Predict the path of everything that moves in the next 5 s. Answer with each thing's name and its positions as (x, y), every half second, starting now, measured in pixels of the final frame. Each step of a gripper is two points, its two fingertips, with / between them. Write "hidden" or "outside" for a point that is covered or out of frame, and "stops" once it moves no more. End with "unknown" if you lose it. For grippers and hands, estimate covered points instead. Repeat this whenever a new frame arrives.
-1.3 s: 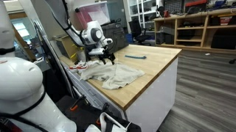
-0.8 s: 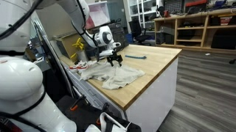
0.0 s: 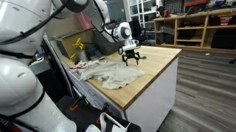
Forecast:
beige cloth towel: (113, 74) (113, 74) (113, 74) (113, 74) (113, 74) (115, 73) (119, 71) (122, 69) (124, 69) stops
gripper: (137, 64)/(128, 66) (142, 69)/(132, 70) (143, 71)/(132, 71) (143, 72)/(134, 72) (139, 72)/(137, 72) (142, 67)/(141, 68) (144, 59)/(143, 60) (149, 57)/(148, 58) (149, 55)/(145, 57) (140, 51)/(132, 54) (131, 53)/(122, 56)

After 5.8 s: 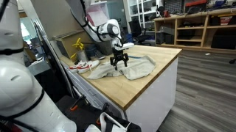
gripper: (126, 66)/(117, 70) (125, 70)/(117, 74) (126, 72)/(118, 76) (127, 72)/(119, 77) (127, 74)/(121, 78) (124, 76)/(123, 77) (123, 76)/(123, 76) (126, 80)/(126, 80) (134, 74)/(134, 74) (133, 76)/(133, 76) (132, 76)/(133, 76)

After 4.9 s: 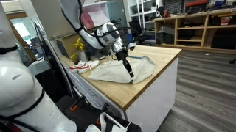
gripper: (132, 76)/(133, 76) (127, 74)/(126, 76) (134, 68)/(130, 72) (148, 65)/(141, 69) (151, 66)/(145, 68) (149, 69)/(149, 69) (149, 71)/(149, 71) (157, 69)/(157, 69) (151, 68)/(151, 68) (149, 73)/(149, 73) (152, 74)/(152, 74)

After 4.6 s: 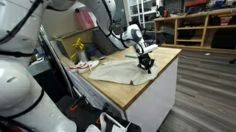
gripper: (150, 74)/(150, 74) (152, 74)/(152, 74) (150, 72)/(150, 72) (139, 72)/(139, 72) (146, 73)/(146, 73) (154, 74)/(153, 74) (148, 67)/(148, 67) (144, 72)/(144, 72) (145, 72)/(145, 72) (161, 76)/(161, 76) (164, 76)/(159, 78)

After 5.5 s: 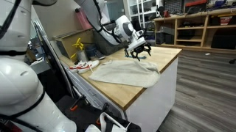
gripper: (150, 55)/(140, 60) (127, 58)/(118, 61) (117, 66)/(109, 65) (116, 64)/(109, 62) (115, 64)/(109, 62) (115, 62)/(109, 60) (114, 63)/(108, 61) (112, 63)/(107, 61) (110, 63)/(105, 61) (110, 63)/(104, 60) (105, 63)/(99, 60)

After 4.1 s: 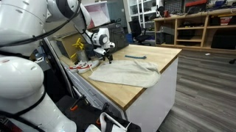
gripper: (110, 63)/(105, 61) (108, 63)/(103, 60) (104, 62)/(99, 60) (111, 61)/(105, 58) (113, 61)/(108, 59) (110, 63)/(105, 60) (108, 63)/(102, 60) (103, 61)/(97, 58) (105, 55)/(99, 53) (121, 54)/(114, 53) (129, 58)/(121, 59)

